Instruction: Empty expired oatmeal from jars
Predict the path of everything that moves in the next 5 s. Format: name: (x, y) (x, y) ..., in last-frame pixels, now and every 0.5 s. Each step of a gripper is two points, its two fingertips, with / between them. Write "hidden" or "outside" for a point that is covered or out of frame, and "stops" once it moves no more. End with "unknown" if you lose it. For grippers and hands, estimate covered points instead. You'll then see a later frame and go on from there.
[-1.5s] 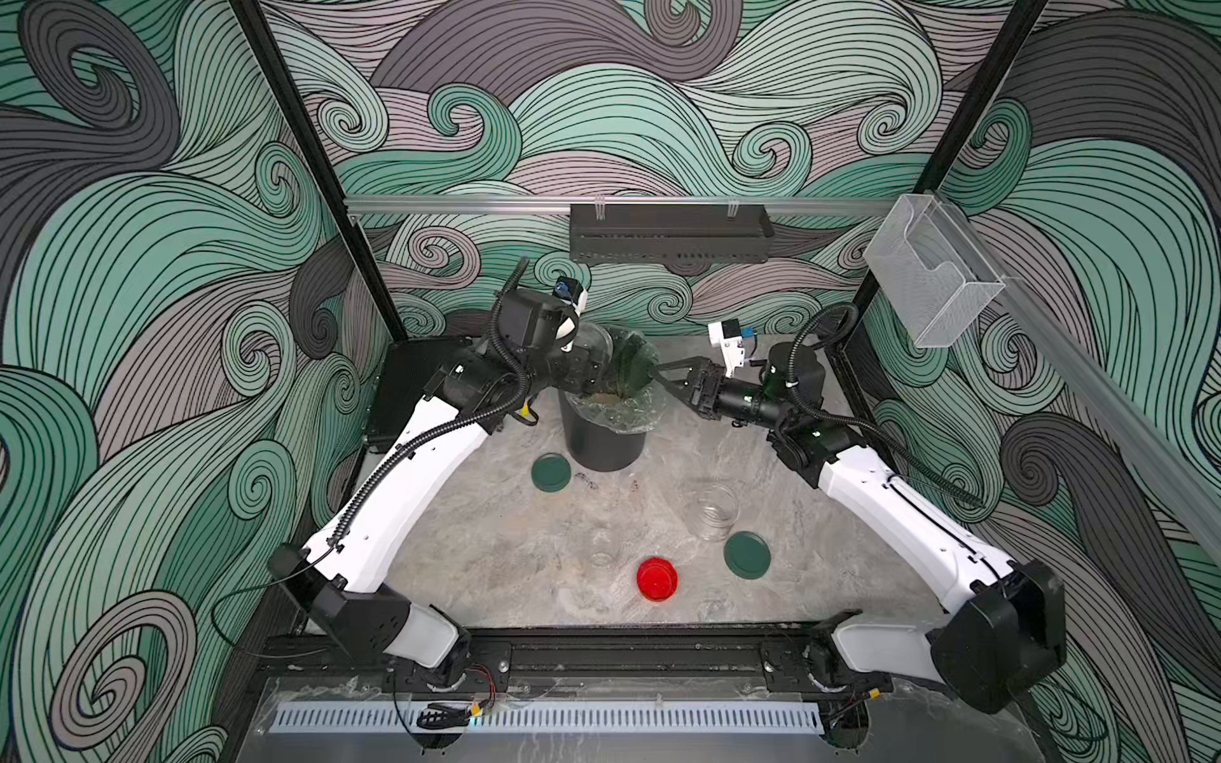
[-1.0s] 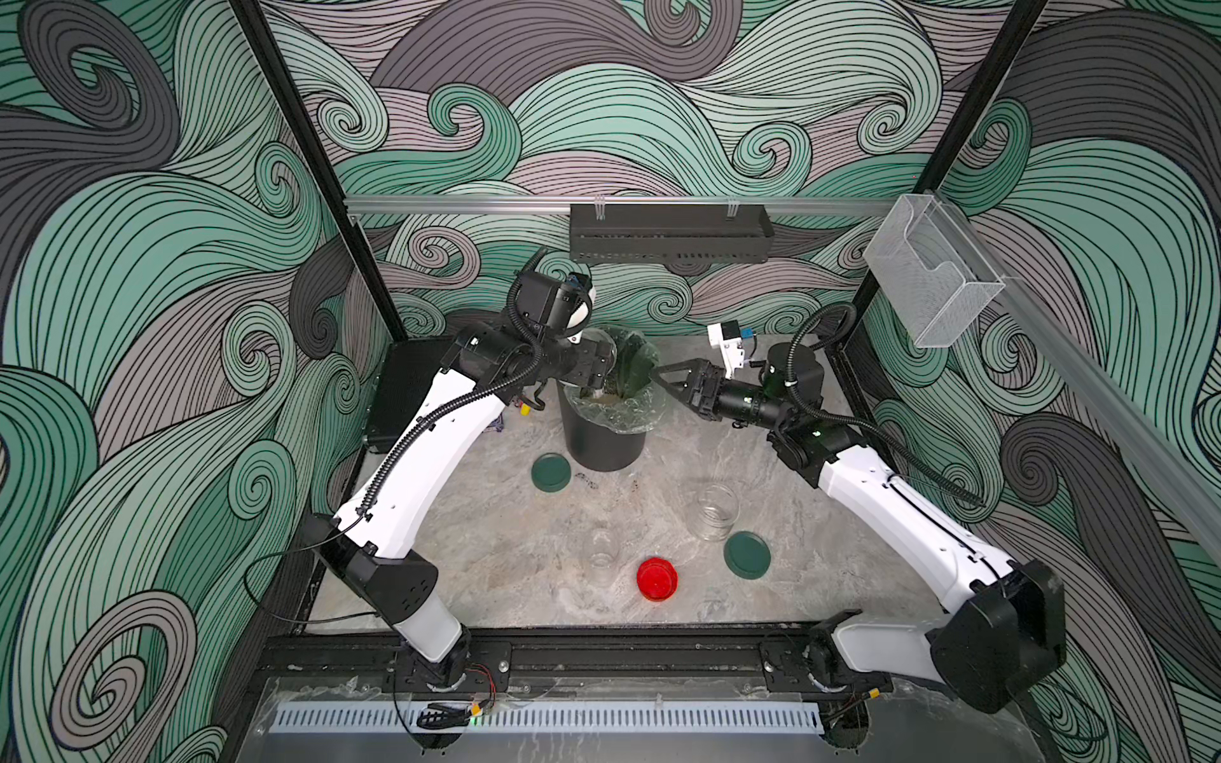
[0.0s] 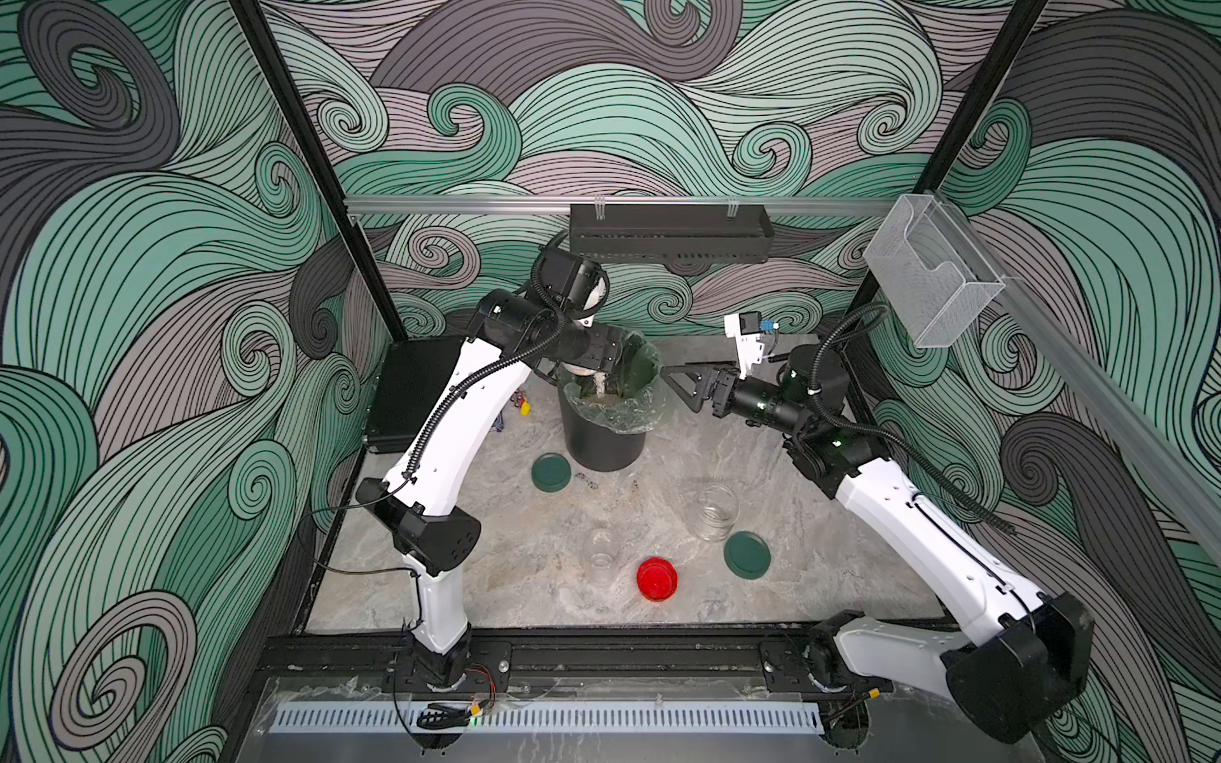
robot's left gripper: (568, 341)/(615, 351) (568, 338)/(614, 345) (575, 353)/(619, 360) (575, 352)/(619, 359) (579, 365)/(621, 371) (576, 356)/(619, 362) (581, 365)/(623, 371) (580, 366)/(622, 370) (575, 351)/(619, 354) (581, 375)/(622, 379) (580, 356)/(623, 357)

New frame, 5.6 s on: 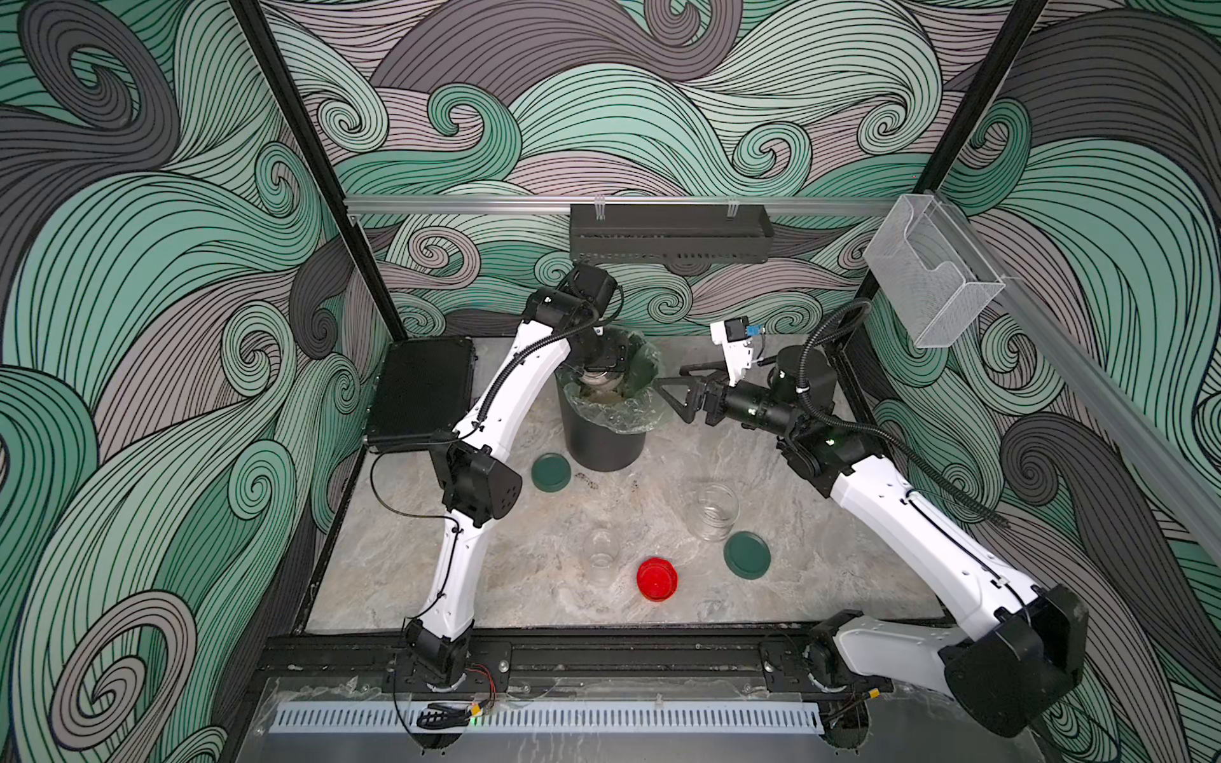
robot's left gripper: (580, 365)/(622, 365) (586, 351)/(629, 355) (591, 346)/(632, 354) (590, 342)/(631, 348) (588, 344)/(628, 345) (587, 346)/(626, 344) (585, 345)/(624, 341) (582, 346)/(621, 341) (583, 345)/(622, 339) (584, 343)/(623, 332) (578, 336)/(618, 319)
robot's right gripper: (653, 383)/(678, 371) (649, 399)/(672, 345) (631, 383)/(646, 328) (619, 380)/(633, 326) (600, 375)/(615, 322) (592, 369)/(609, 318) stops

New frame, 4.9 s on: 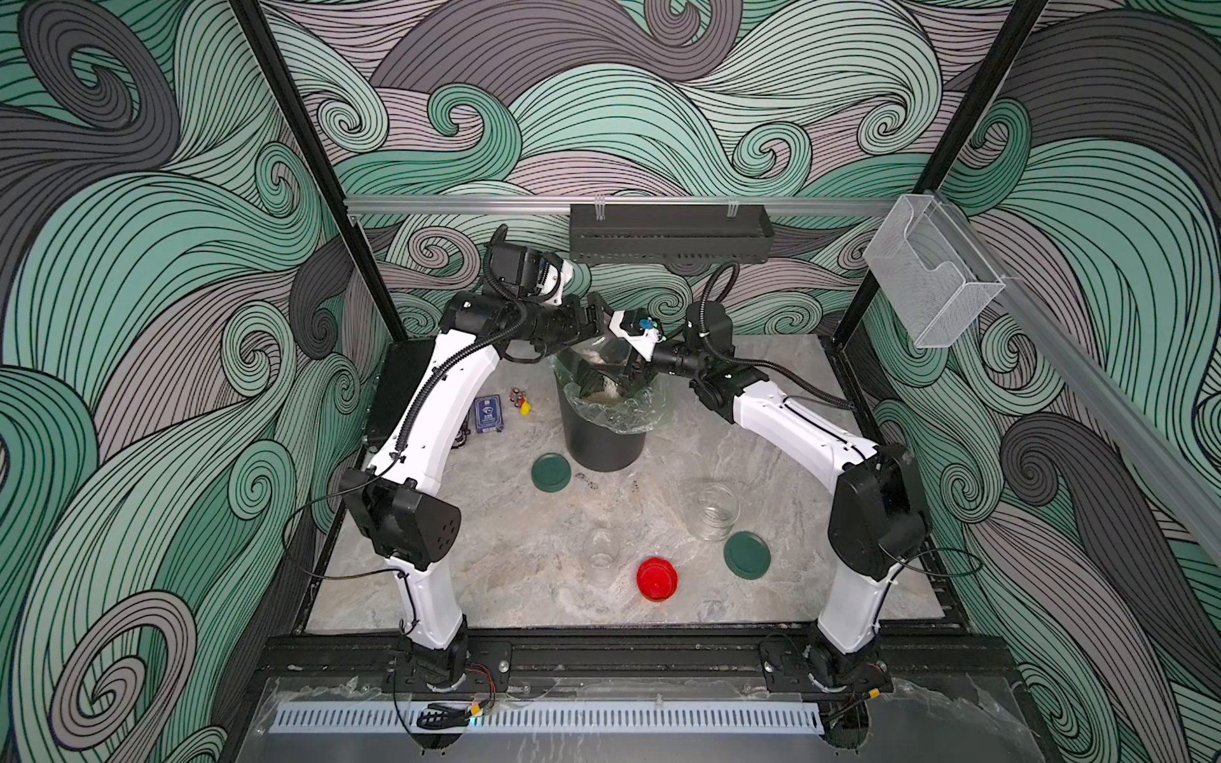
clear oatmeal jar: (595, 347) (596, 345) (604, 336) (618, 319) (614, 332) (620, 318) (636, 319) (628, 330) (609, 340) (603, 334) (598, 343)
robot's left gripper: (581, 338)/(621, 321) (550, 321)/(590, 303) (540, 343)/(582, 326) (533, 358)/(575, 345) (533, 367)/(575, 355) (532, 370)/(574, 360) stops
robot's right gripper: (590, 364)/(606, 322) (589, 365)/(605, 327) (590, 345)/(611, 314) (601, 325)/(629, 307) (597, 338)/(624, 322) (606, 321)/(629, 296) (620, 321)/(637, 314) (608, 332)/(629, 321) (592, 348)/(620, 323) stops

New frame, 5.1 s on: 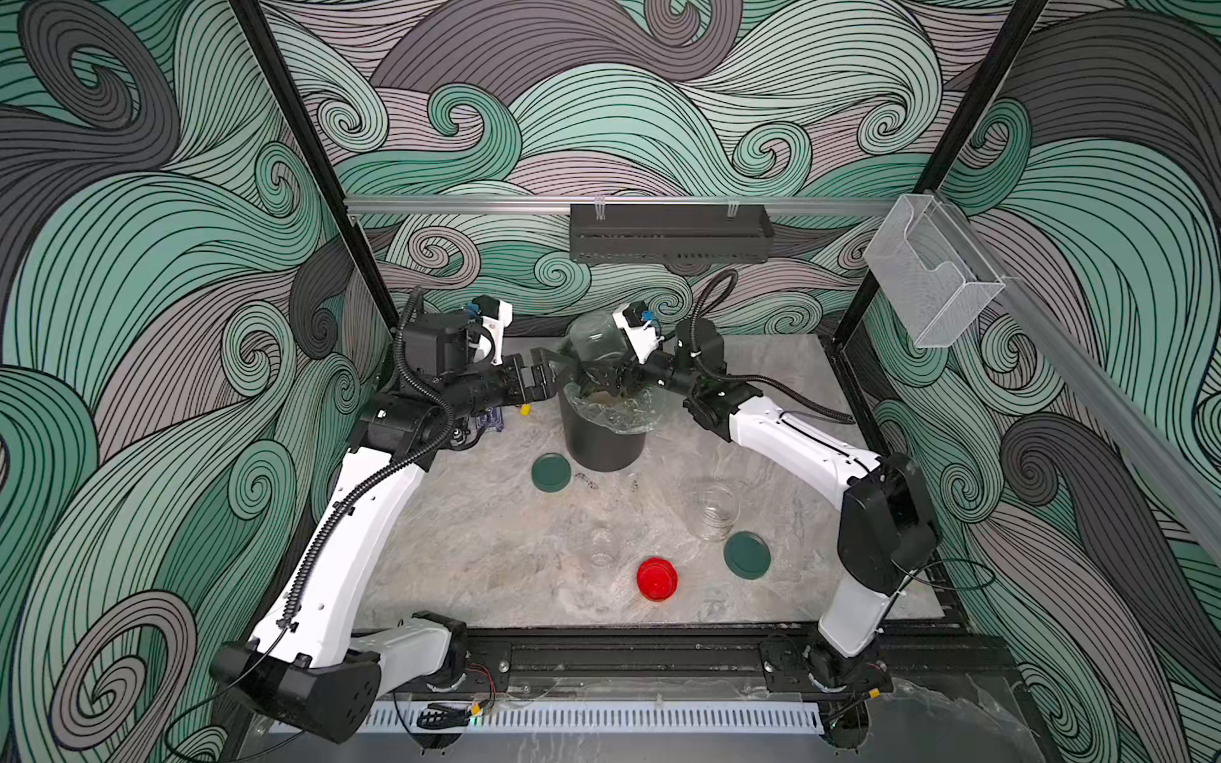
robot's left gripper: (528, 372)/(571, 365) (529, 373)/(571, 366) (530, 378)/(572, 371) (530, 378)/(572, 370) (531, 378)/(574, 371) (532, 378)/(574, 371) (531, 376)/(574, 369) (532, 376)/(574, 369) (532, 376)/(574, 369) (533, 376)/(574, 370) (554, 358)/(589, 352)

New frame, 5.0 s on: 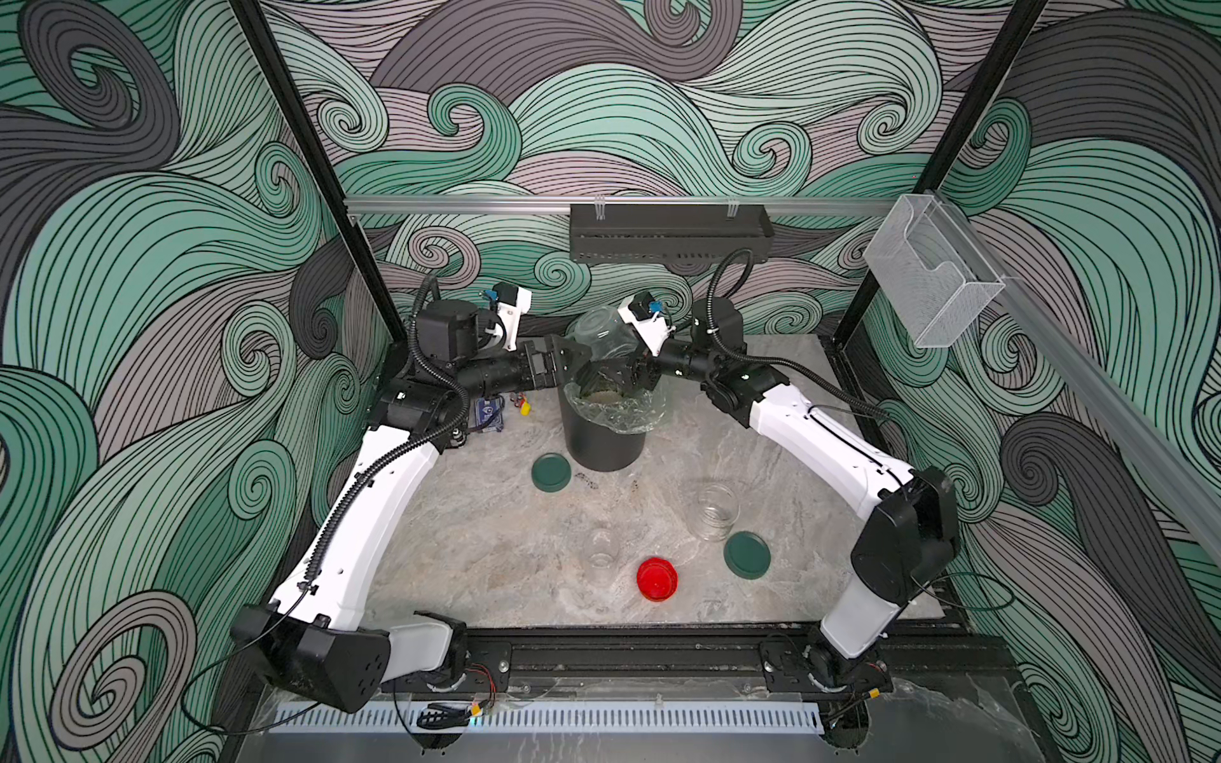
robot's left gripper: (554, 358)/(589, 352) (570, 340)/(608, 346) (571, 321)/(611, 326) (569, 323)/(610, 325) (558, 329)/(603, 329) (572, 337)/(611, 336) (576, 340)/(609, 335) (565, 343)/(587, 314) (592, 349)/(596, 309) stops
robot's right gripper: (596, 362)/(617, 327) (592, 357)/(612, 318) (583, 367)/(602, 327) (581, 373)/(600, 333) (583, 377)/(603, 339) (582, 370)/(602, 331) (581, 372)/(604, 332) (615, 345)/(643, 325) (612, 343)/(634, 349) (601, 330)/(620, 341) (618, 329)/(637, 341)

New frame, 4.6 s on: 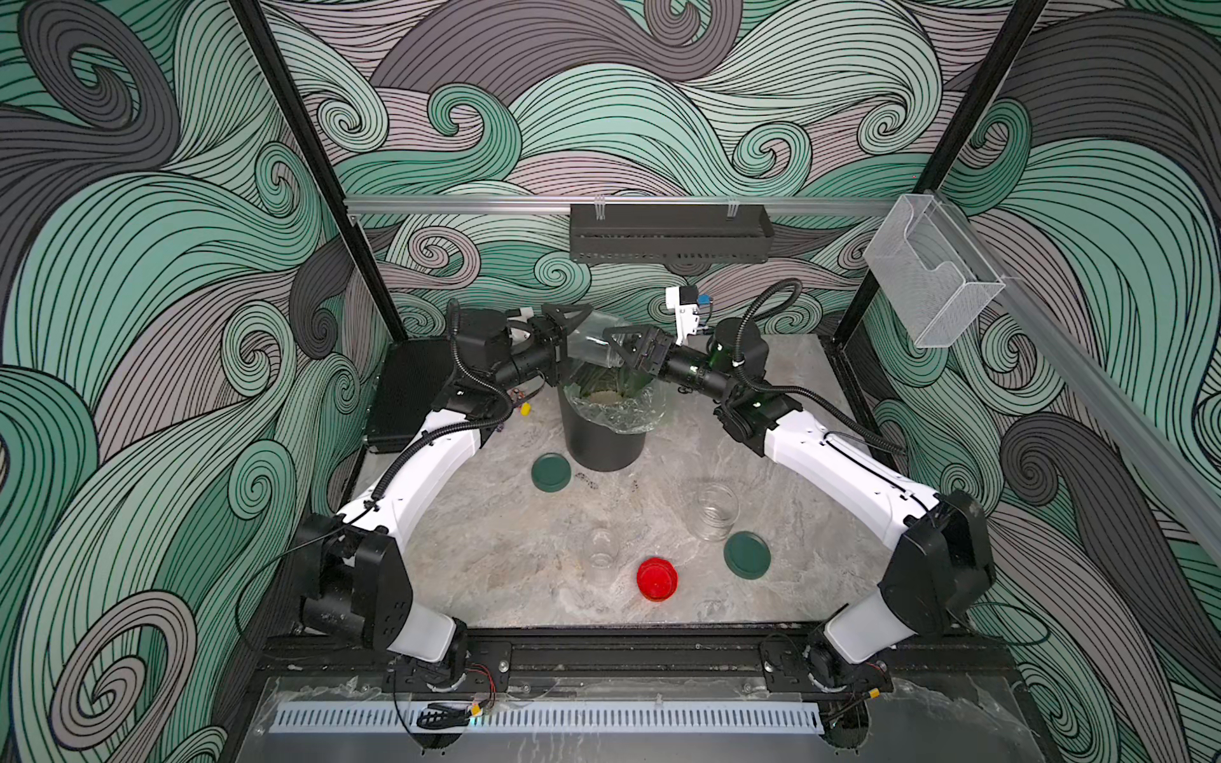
clear oatmeal jar: (605, 341) (603, 337) (601, 334) (600, 334) (599, 334) (599, 334) (599, 338) (645, 353) (683, 455) (681, 497) (660, 496)
robot's left gripper: (592, 351)/(593, 311) (590, 345)/(590, 306) (588, 343)/(588, 303) (590, 343)/(589, 303) (590, 344)/(589, 304) (589, 344)/(588, 304) (568, 360)/(577, 321) (540, 387)/(568, 361) (533, 425)/(568, 406) (532, 449)/(568, 431) (528, 450)/(564, 430)
robot's right gripper: (606, 332)/(624, 343) (614, 329)/(632, 341) (606, 323)/(622, 337) (598, 320)/(610, 334) (582, 327)/(595, 340) (582, 325)/(594, 337) (588, 329)/(603, 342) (635, 354)/(662, 359) (681, 465)/(720, 450) (659, 508)/(697, 486) (644, 512)/(681, 491)

